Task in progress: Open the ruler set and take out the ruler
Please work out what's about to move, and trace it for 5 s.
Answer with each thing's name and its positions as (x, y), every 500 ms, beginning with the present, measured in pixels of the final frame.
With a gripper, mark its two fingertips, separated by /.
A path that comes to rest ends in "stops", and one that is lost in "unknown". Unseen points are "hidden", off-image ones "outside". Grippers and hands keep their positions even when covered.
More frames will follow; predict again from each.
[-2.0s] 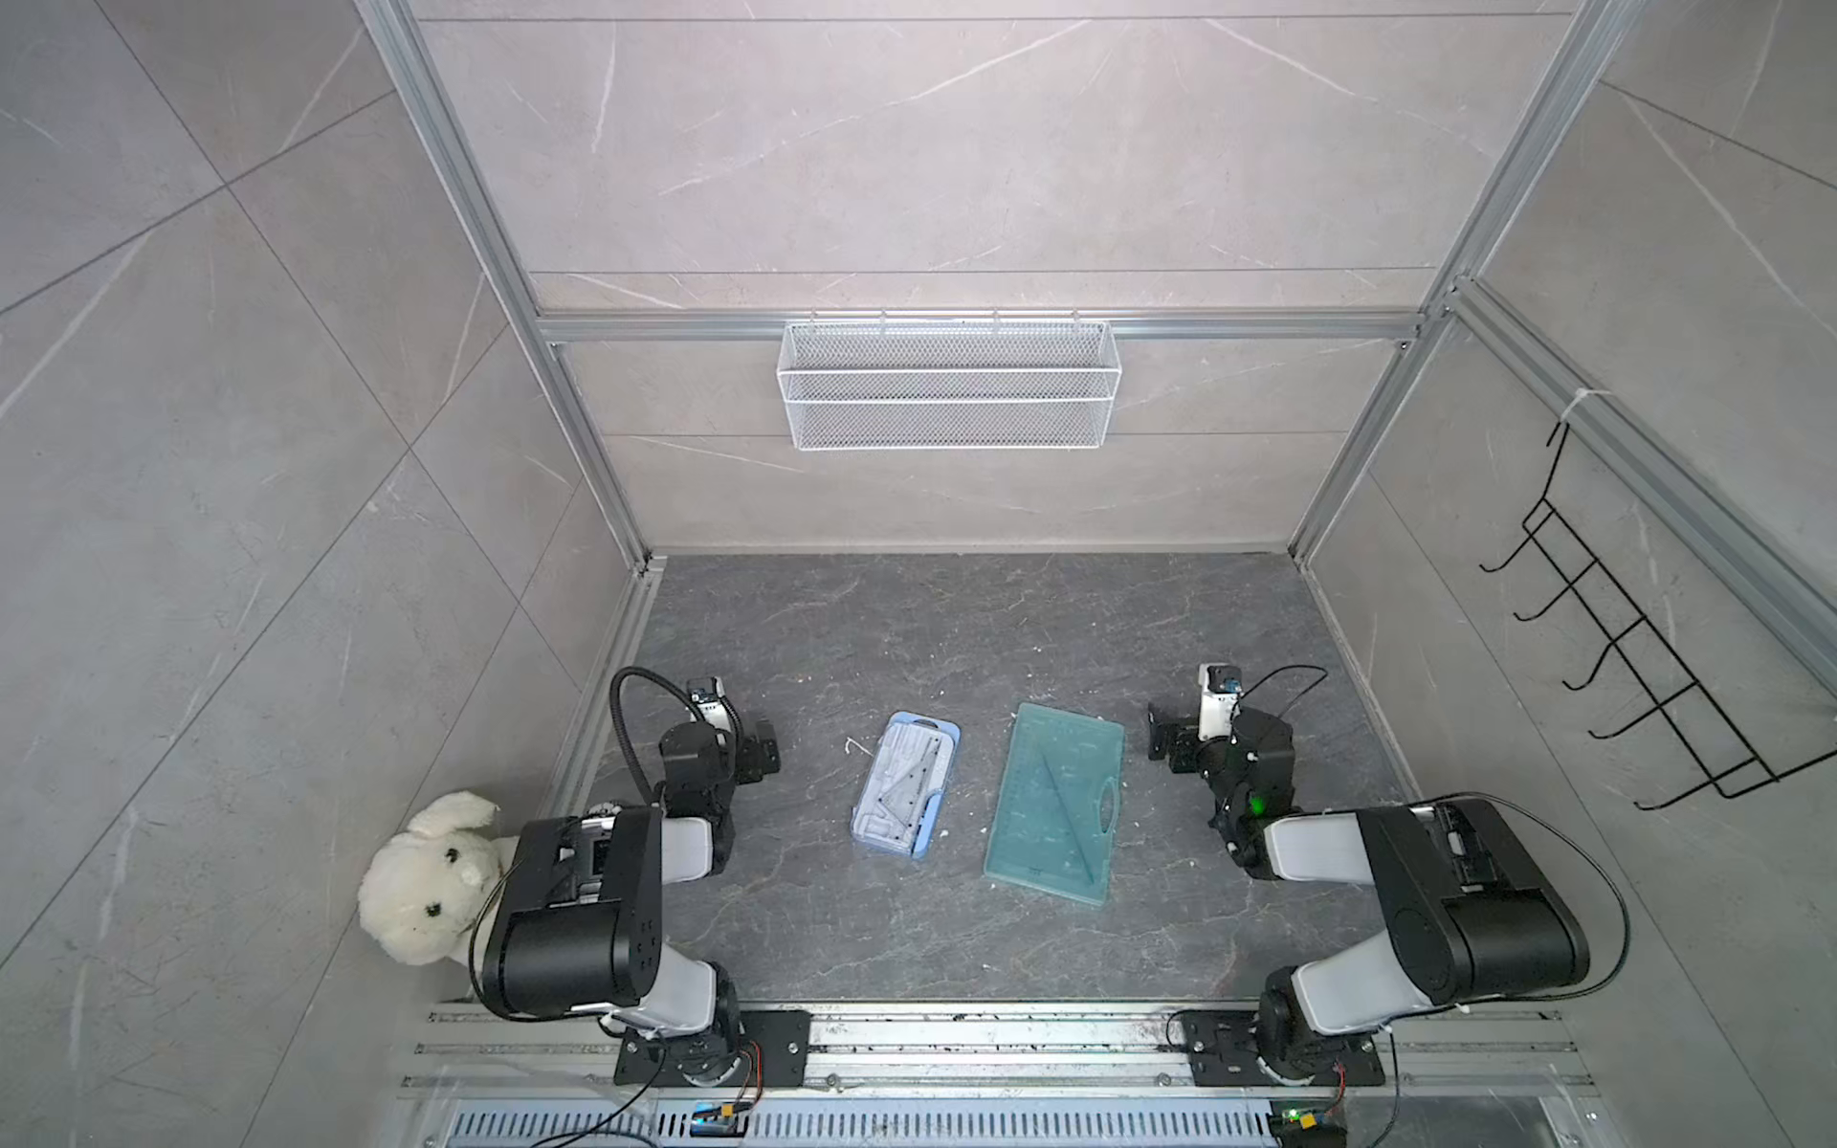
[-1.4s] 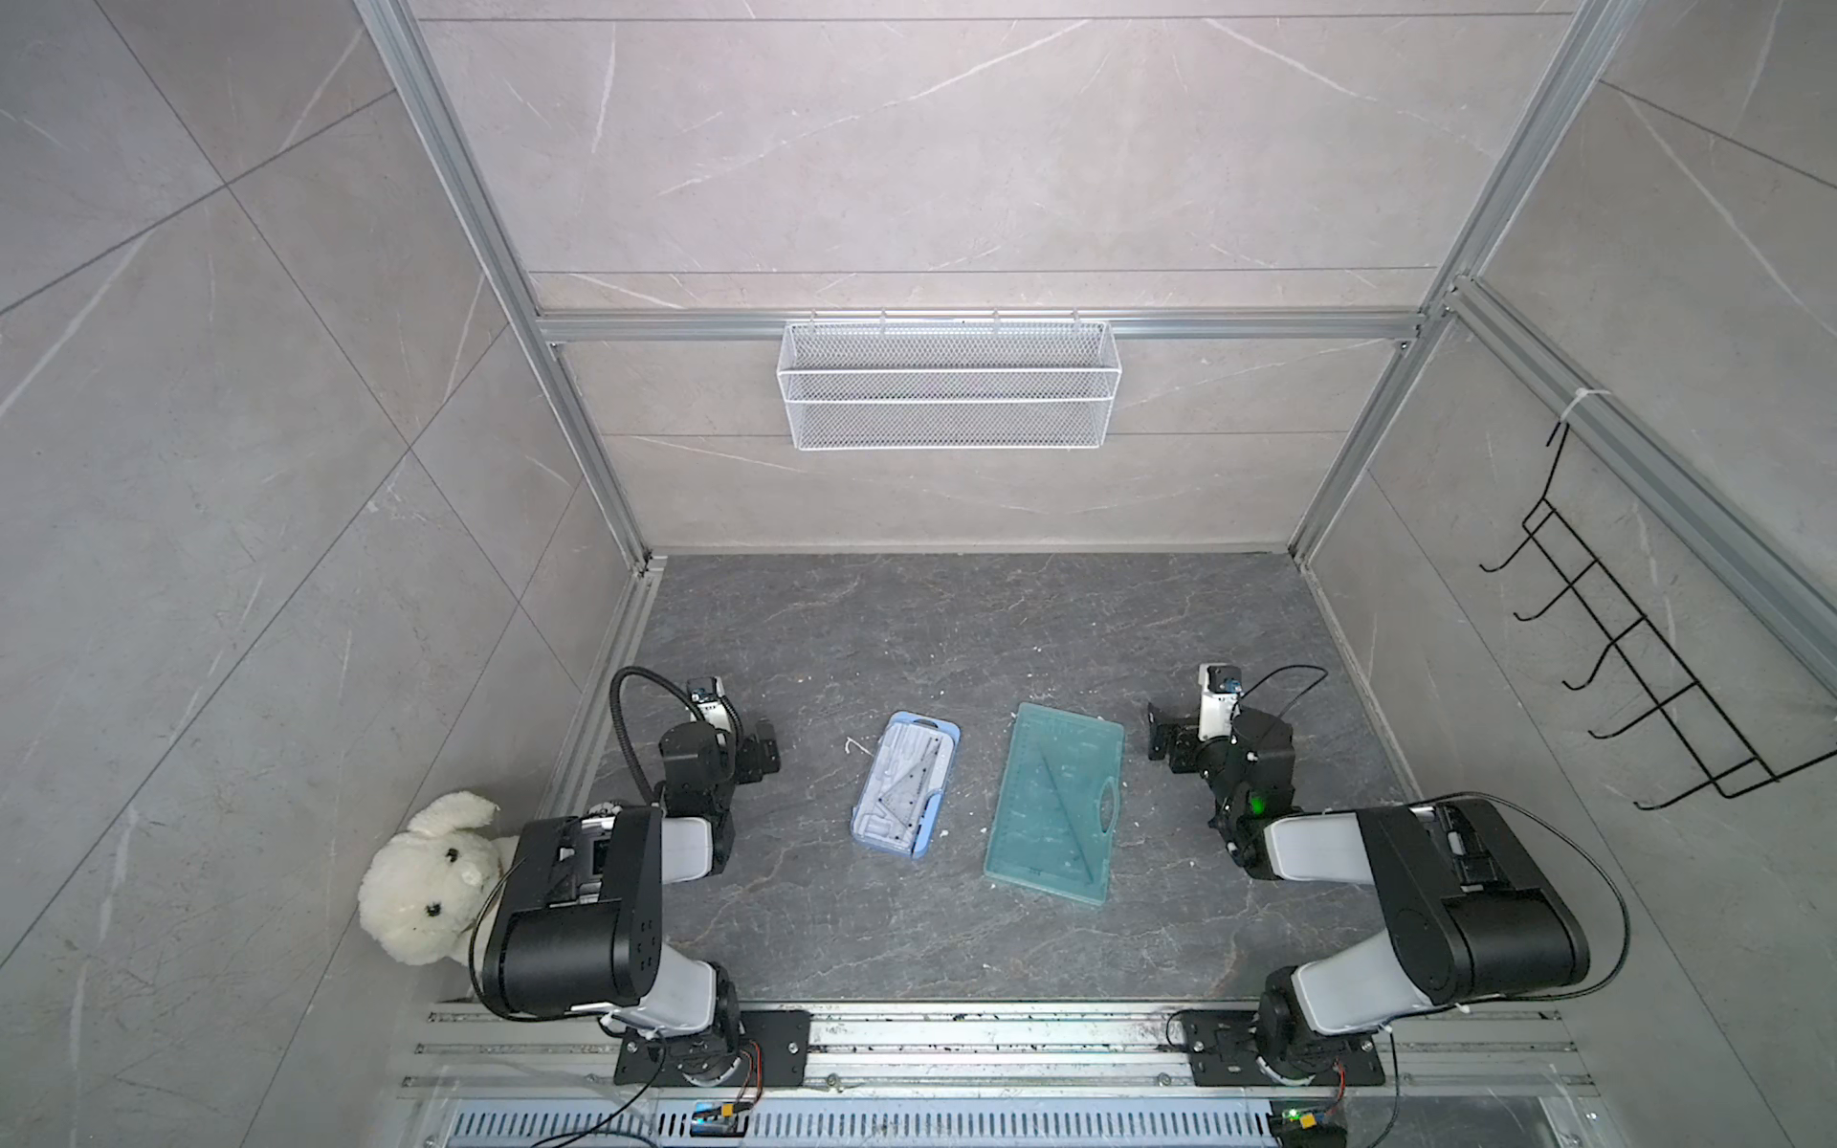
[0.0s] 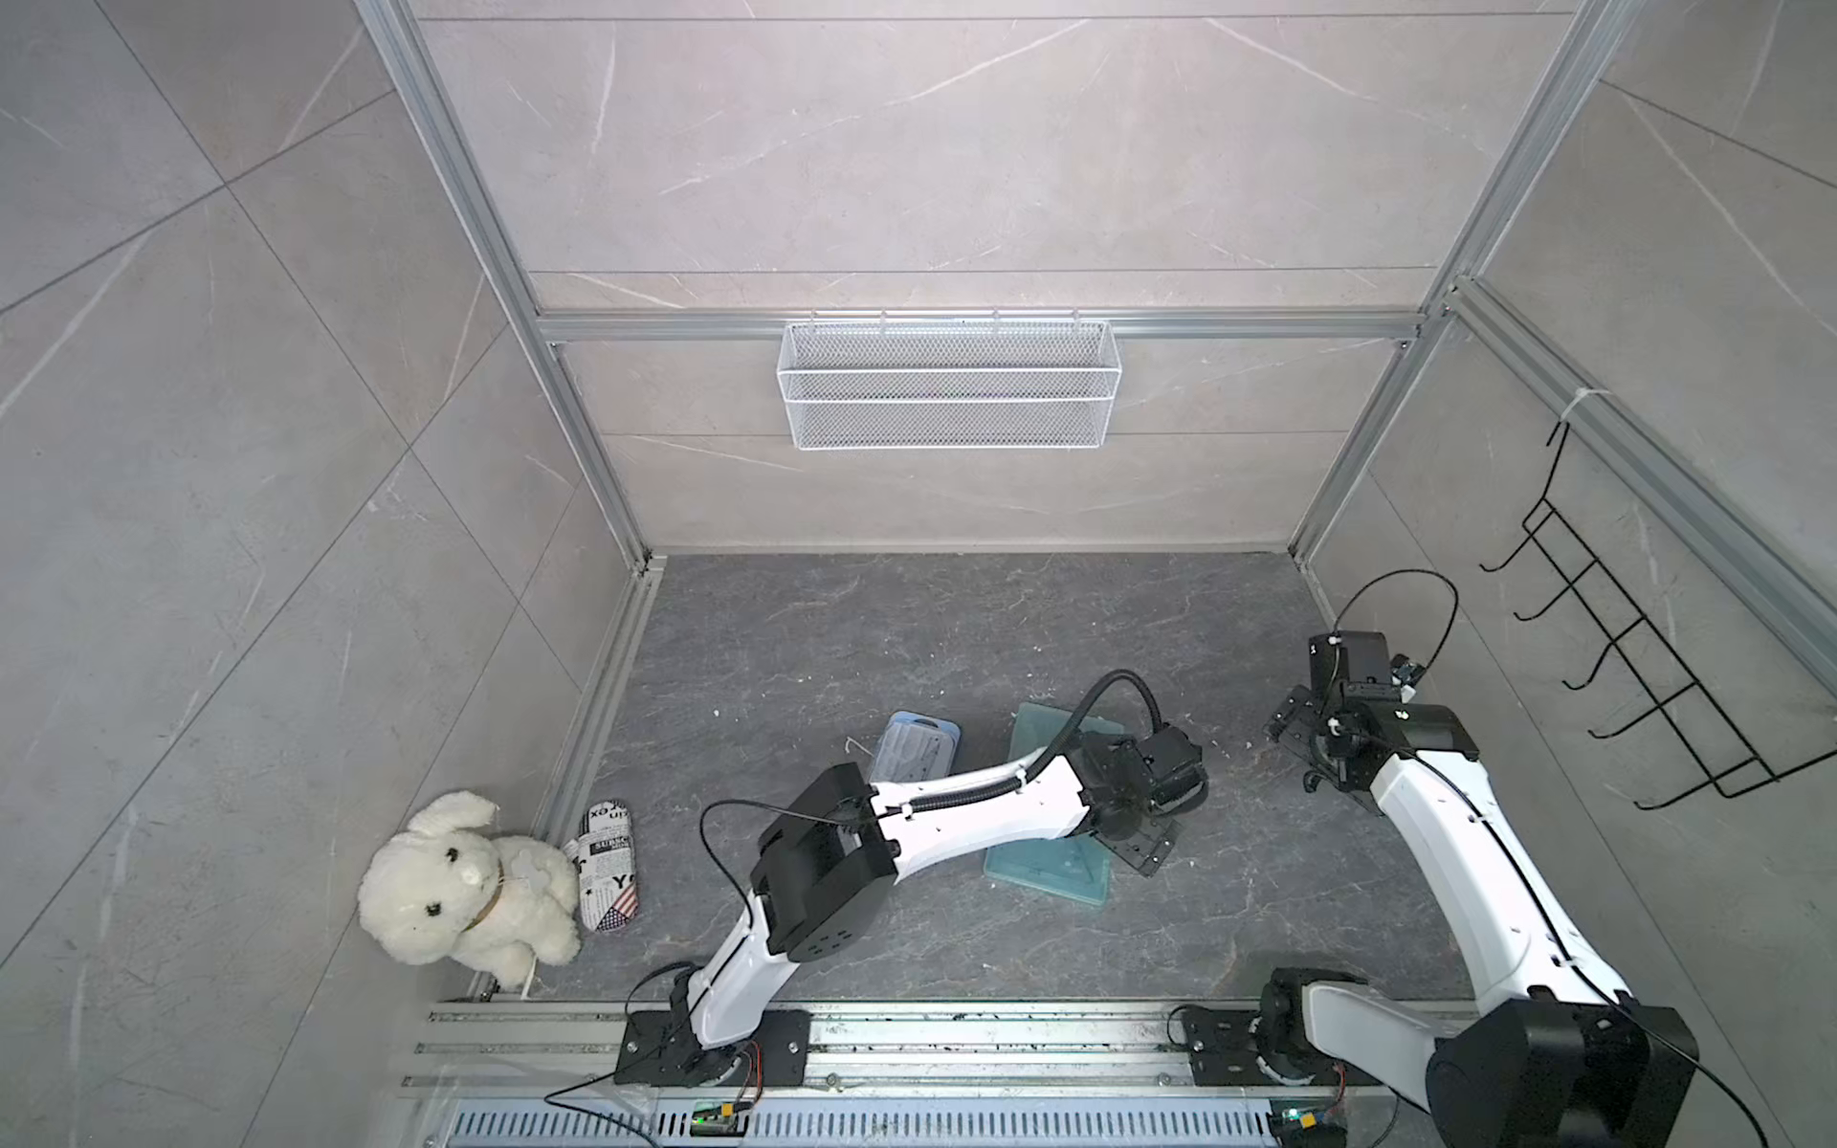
teal translucent ruler case: (1056, 801) (1056, 801) (1053, 801) (1065, 798) (1022, 784) (1030, 765) (1035, 761) (1038, 767) stops
robot's left gripper: (1096, 805)/(1152, 846) (1117, 823)/(1160, 854) (1108, 820)/(1143, 845) (1119, 829)/(1123, 832) (1088, 803)/(1093, 806) (1075, 768)/(1080, 769) (1088, 769)/(1093, 770) (1090, 779)/(1094, 780) (1096, 782)/(1101, 783) stops
robot's right gripper: (1296, 727)/(1370, 779) (1298, 729)/(1371, 783) (1293, 728)/(1362, 778) (1291, 728)/(1351, 774) (1208, 719)/(1260, 762) (1156, 705)/(1177, 746) (1105, 705)/(1122, 732) (1106, 692)/(1122, 715) (1106, 696)/(1122, 718) stops

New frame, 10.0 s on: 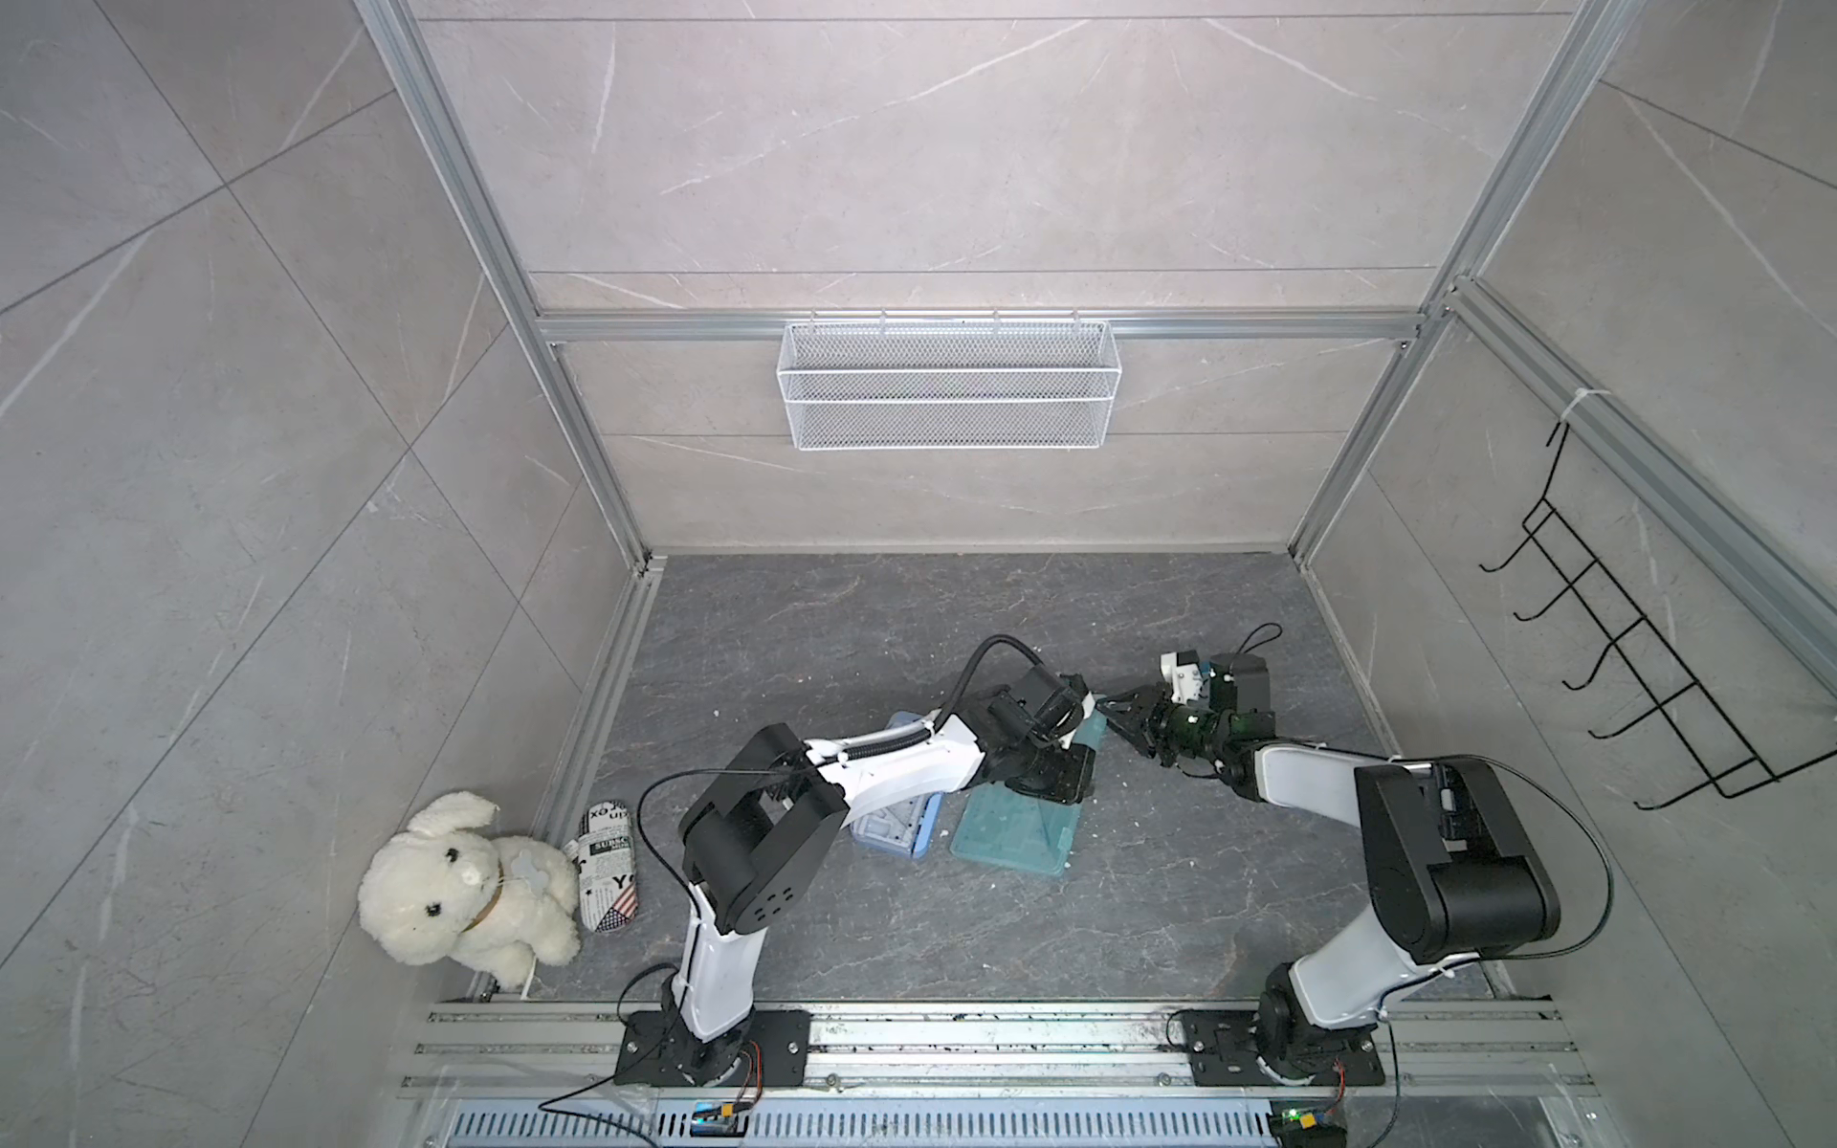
robot's right gripper: (1096, 704)/(1102, 715) (1097, 711)/(1101, 719) (1100, 715)/(1104, 723) (1112, 719)/(1117, 727) (1121, 721)/(1127, 729) (1118, 713)/(1121, 721) (1124, 717)/(1124, 718) (1133, 711)/(1148, 736) (1113, 723)/(1124, 744) (1110, 712)/(1116, 725) (1110, 718)/(1113, 728)

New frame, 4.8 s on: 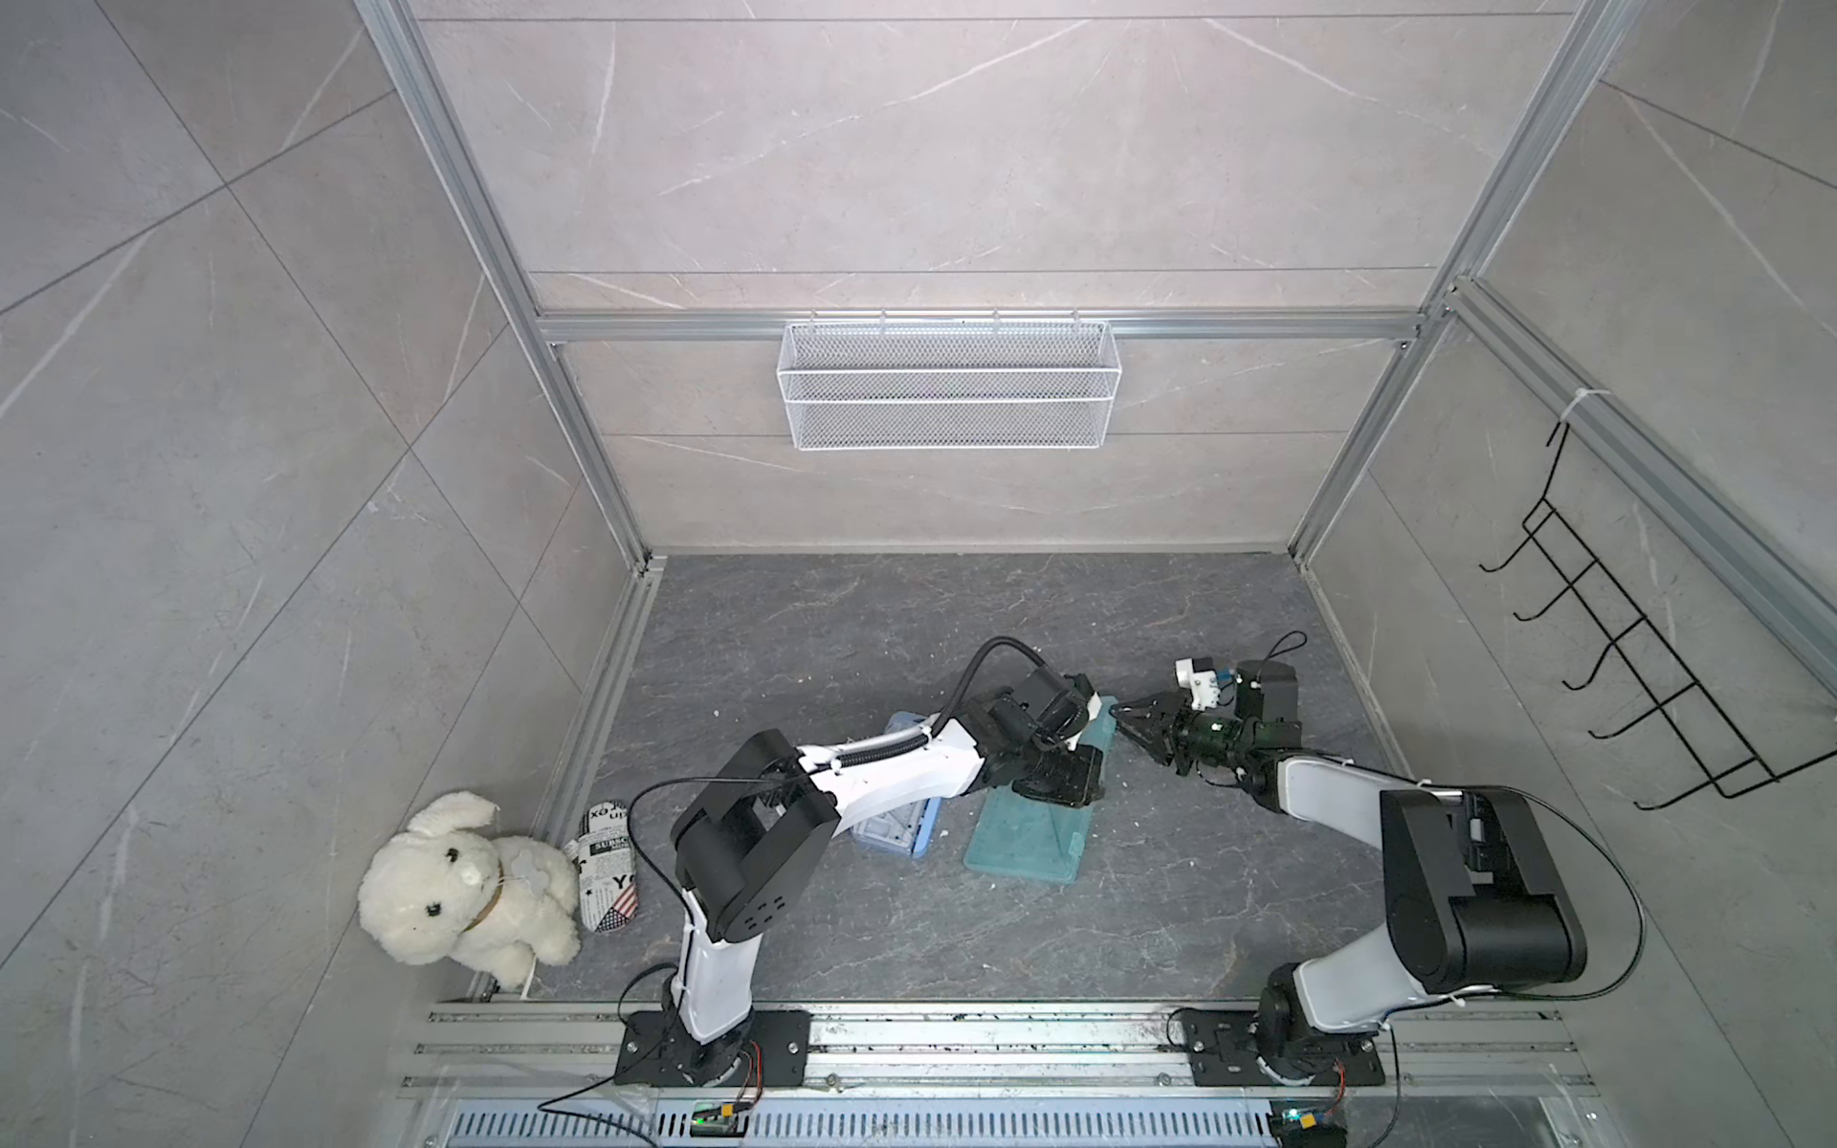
robot's left gripper: (1099, 795)/(1104, 796) (1100, 795)/(1104, 796) (1103, 798)/(1107, 799) (1102, 805)/(1107, 806) (1100, 819)/(1105, 820) stops
robot's right gripper: (1110, 710)/(1114, 722) (1110, 720)/(1113, 728) (1112, 725)/(1112, 726) (1115, 720)/(1122, 733) (1117, 745)/(1124, 755) (1118, 746)/(1121, 752) (1118, 744)/(1120, 747) (1116, 732)/(1118, 735) (1123, 750)/(1133, 763) (1119, 758)/(1131, 773) (1120, 744)/(1127, 753)

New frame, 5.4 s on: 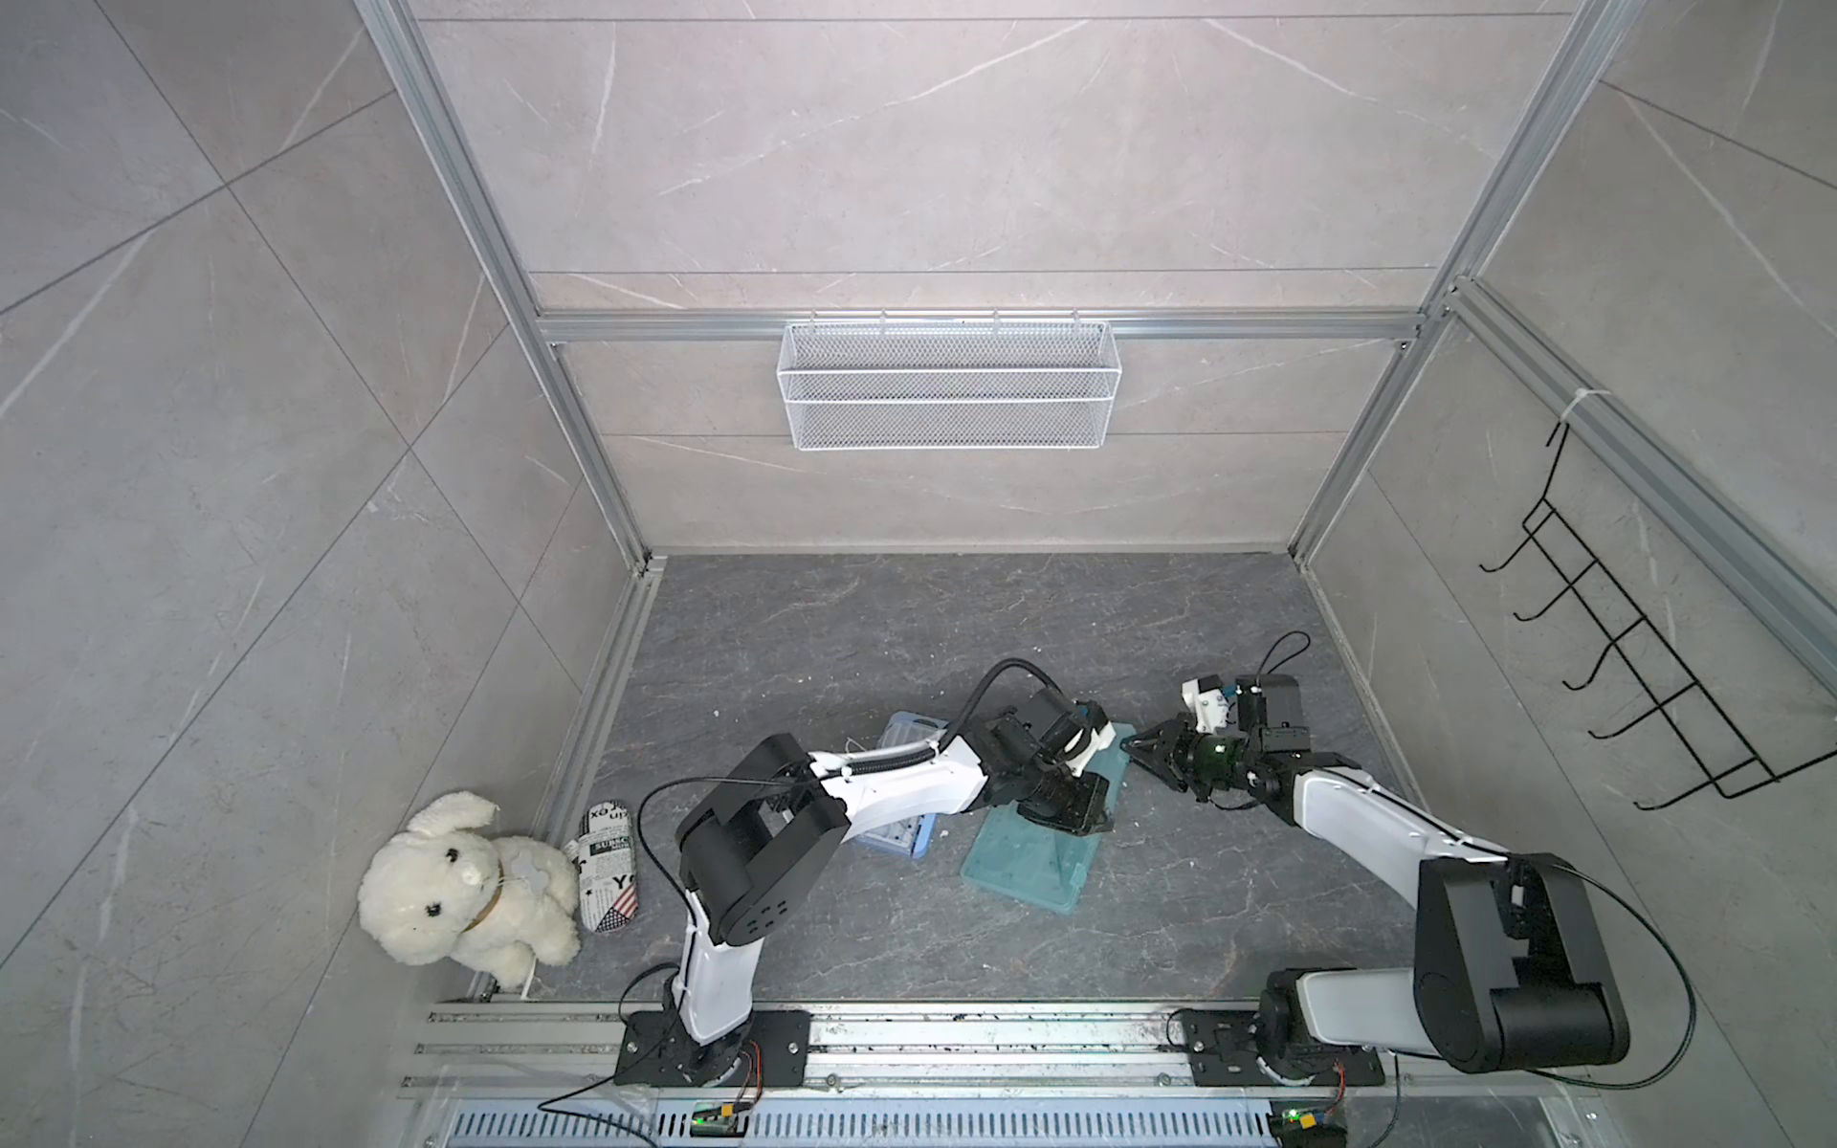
teal translucent ruler case: (1051, 812) (1059, 812) (1068, 818) (1033, 816) (1030, 816) (1048, 817) (1060, 819) (1061, 820) (1067, 822) (1049, 821) (1006, 816)
robot's left gripper: (1109, 828)/(1113, 829) (1117, 828)/(1121, 829) (1121, 831)/(1125, 833) (1082, 836)/(1086, 838) (1103, 835)/(1108, 837) (1117, 831)/(1121, 832) (1116, 830)/(1120, 831) (1117, 833)/(1121, 834) (1122, 841)/(1127, 842) (1127, 833)/(1132, 835) (1067, 836)/(1071, 837)
robot's right gripper: (1122, 745)/(1127, 752) (1132, 744)/(1138, 751) (1144, 752)/(1150, 759) (1157, 755)/(1158, 756) (1138, 762)/(1154, 778) (1125, 747)/(1136, 761) (1125, 747)/(1133, 757) (1126, 752)/(1132, 759) (1133, 759)/(1139, 766) (1145, 751)/(1152, 759) (1150, 739)/(1150, 740)

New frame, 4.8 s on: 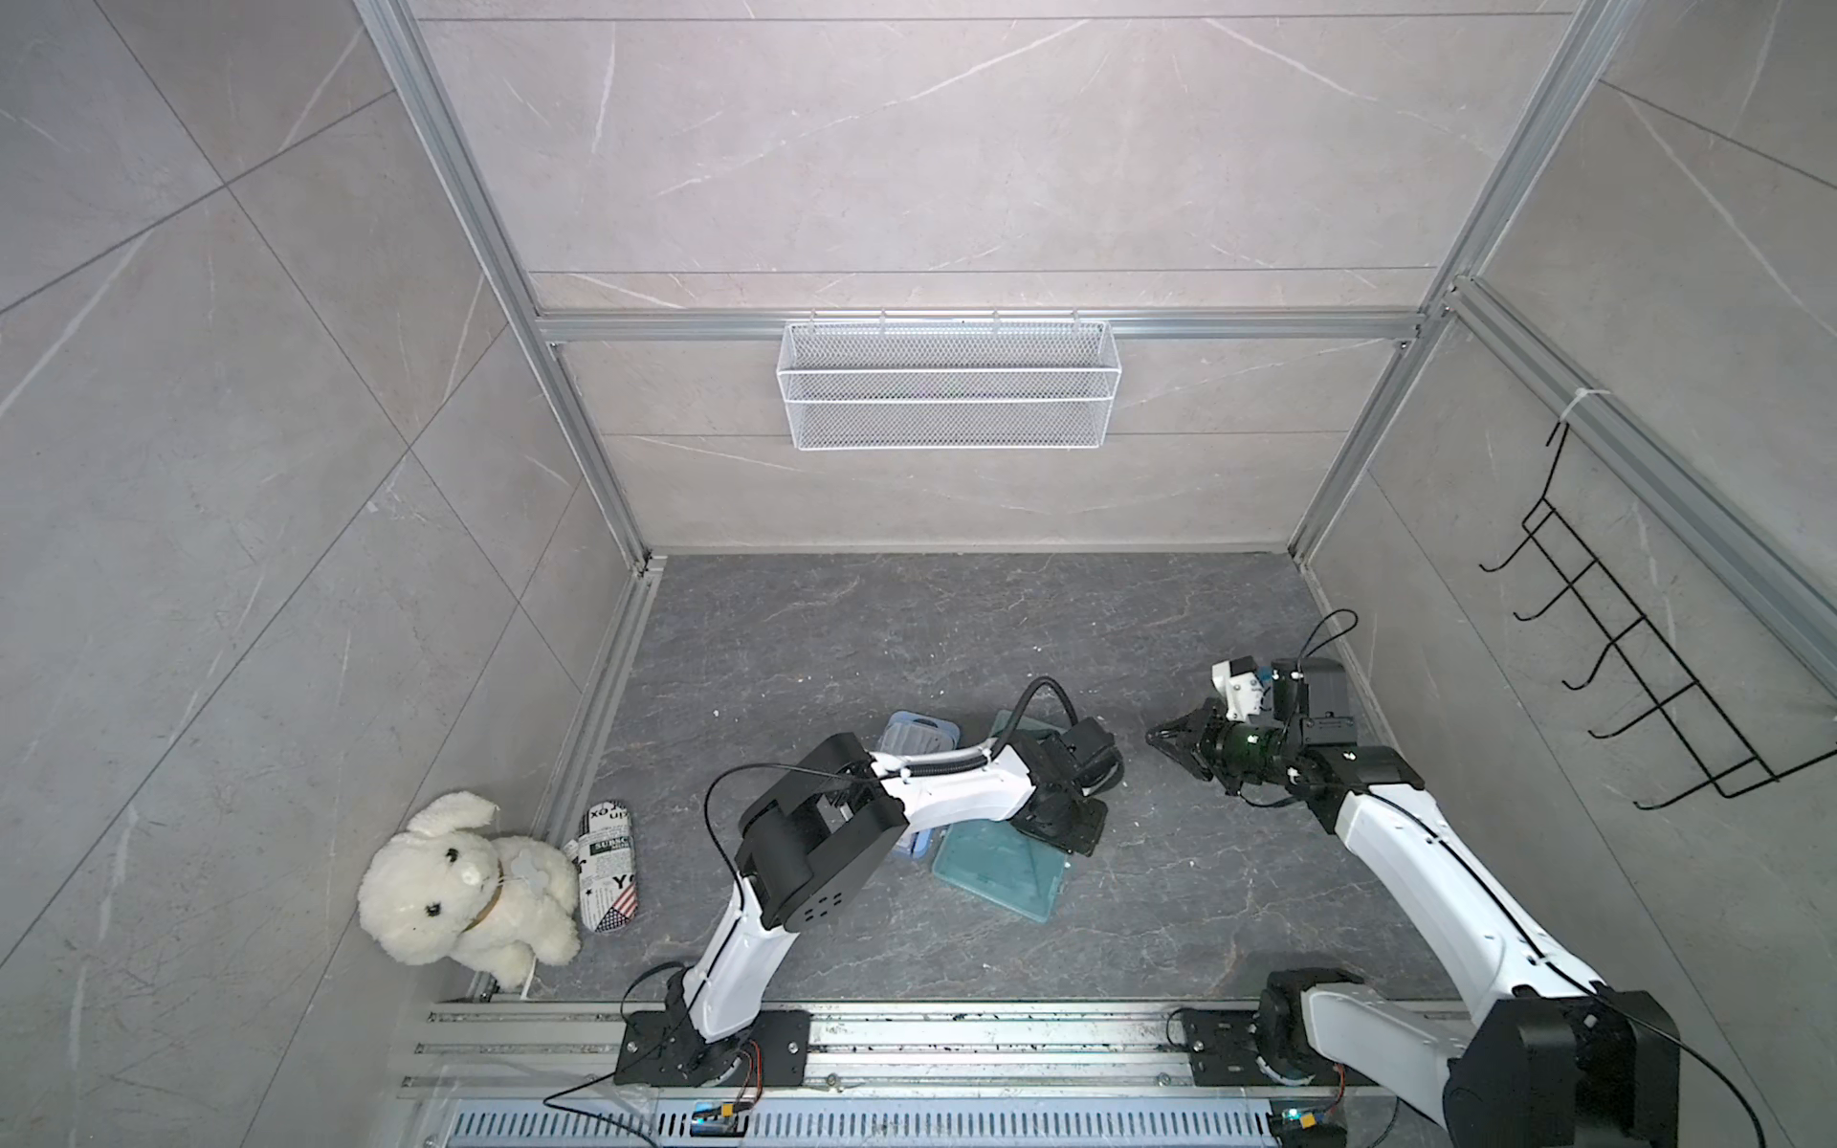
teal translucent ruler case: (1013, 818) (1012, 814) (1031, 806) (1040, 793) (1045, 795) (1045, 797) (1045, 803) (1047, 808) stops
robot's left gripper: (1074, 841)/(1079, 842) (1063, 842)/(1067, 843) (1078, 795)/(1082, 795) (1083, 793)/(1087, 793) (1088, 800)/(1091, 800) (1090, 804)/(1093, 804) (1100, 812)/(1104, 812) (1110, 823)/(1113, 823) (1115, 822)/(1118, 822) (1105, 830)/(1108, 829) (1100, 826)/(1104, 825)
robot's right gripper: (1148, 735)/(1149, 736) (1152, 745)/(1158, 751) (1136, 722)/(1144, 733) (1120, 705)/(1125, 717) (1104, 711)/(1109, 721) (1100, 709)/(1104, 717) (1095, 714)/(1099, 721) (1097, 724)/(1097, 724) (1102, 722)/(1102, 722) (1096, 722)/(1096, 722) (1126, 723)/(1132, 731)

